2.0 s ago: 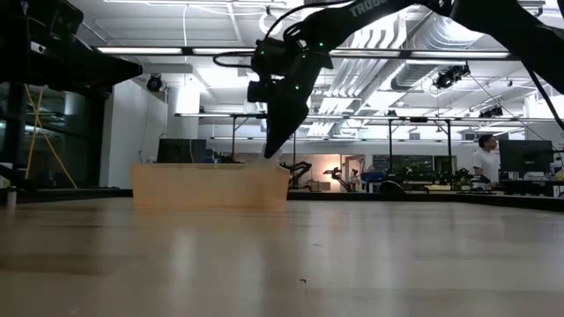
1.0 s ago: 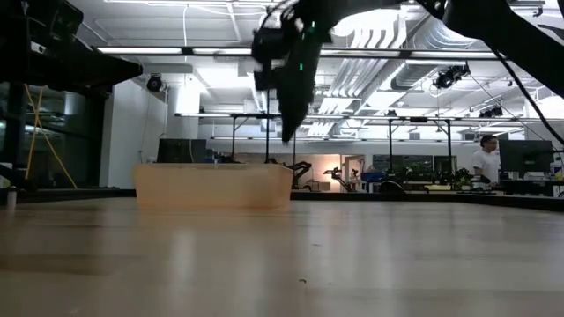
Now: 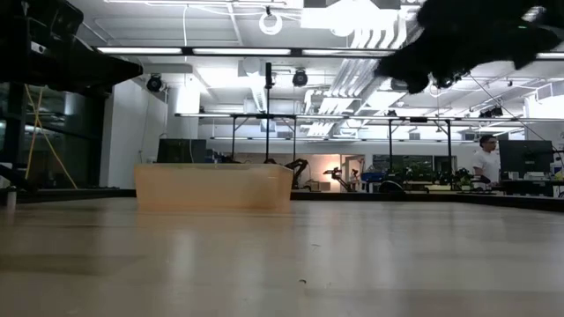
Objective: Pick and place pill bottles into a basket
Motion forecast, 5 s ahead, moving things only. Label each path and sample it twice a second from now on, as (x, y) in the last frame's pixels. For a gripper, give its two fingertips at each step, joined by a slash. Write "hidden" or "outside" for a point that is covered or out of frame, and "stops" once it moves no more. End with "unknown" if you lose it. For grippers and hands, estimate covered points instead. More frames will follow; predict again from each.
robot's left gripper: (142, 70)/(138, 68) (142, 71)/(138, 68) (142, 71)/(138, 68) (145, 70)/(141, 67) (150, 28)/(135, 3) (185, 40)/(167, 17) (76, 87)/(85, 72) outside outside outside outside
robot's right gripper: (374, 63)/(370, 71) (423, 53)/(417, 59) (438, 59)/(435, 61) (435, 83)/(433, 85) (436, 84)/(433, 86) (435, 84)/(433, 86) (435, 87)/(433, 89) stops

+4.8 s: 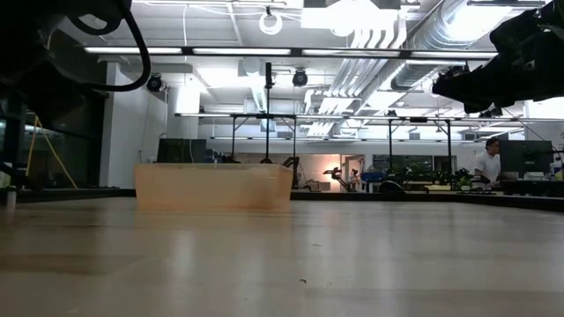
labelled white pill bottle: hidden hidden (179, 98) (202, 135) hidden hidden hidden hidden hidden hidden hidden
robot's left gripper: outside outside (169, 97)/(169, 84) (200, 127)/(206, 121) (181, 168)/(187, 167) (177, 171)/(184, 170) (172, 134)/(177, 130) (162, 86)/(158, 76) (18, 48)/outside outside outside

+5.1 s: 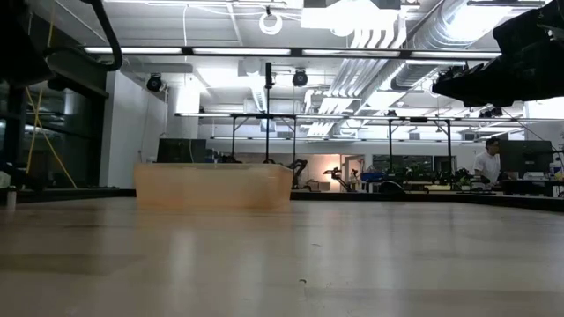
small white pill bottle: hidden hidden hidden hidden hidden hidden (202, 110) (198, 138) (194, 166) hidden hidden
robot's left gripper: outside outside outside outside outside outside (174, 111)/(171, 105) (203, 144)/(203, 141) (184, 163)/(182, 163) (169, 169)/(165, 168) (166, 178)/(161, 178)

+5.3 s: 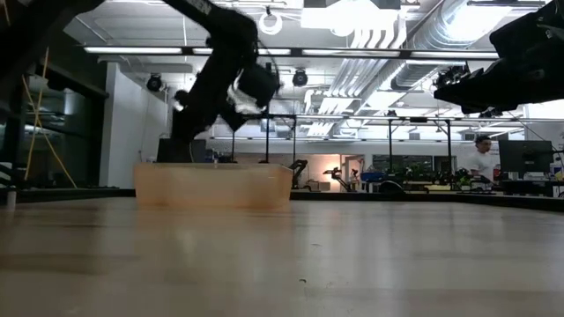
robot's left gripper: (176, 156)/(171, 156) (187, 108)/(187, 94) (60, 45)/(68, 20) outside outside outside outside outside outside outside outside

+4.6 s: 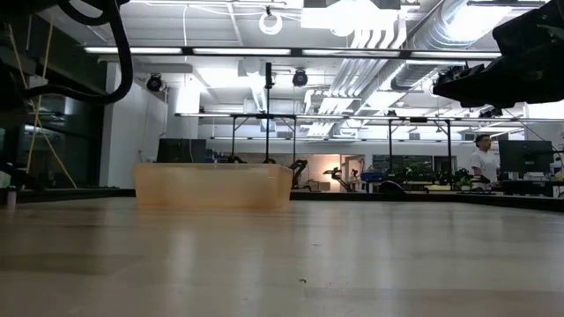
large white pill bottle: hidden (4, 99) (113, 109) (201, 142) (207, 171) (208, 181) stops
robot's left gripper: outside outside (132, 106)/(137, 88) (198, 135)/(203, 130) (193, 167)/(196, 165) (191, 169)/(194, 167) (257, 105)/(261, 100) (313, 22)/(313, 19) (253, 80)/(253, 80) (157, 64)/(156, 63) (132, 66)/(130, 65)
robot's right gripper: (436, 90)/(433, 91) (436, 91)/(433, 92) (436, 94)/(433, 95) (437, 94)/(433, 95) (436, 95)/(433, 96) (436, 95)/(434, 96) (436, 96)/(434, 97) (438, 97)/(435, 98) (439, 104)/(436, 106) (433, 84)/(431, 85) (439, 66)/(438, 67)

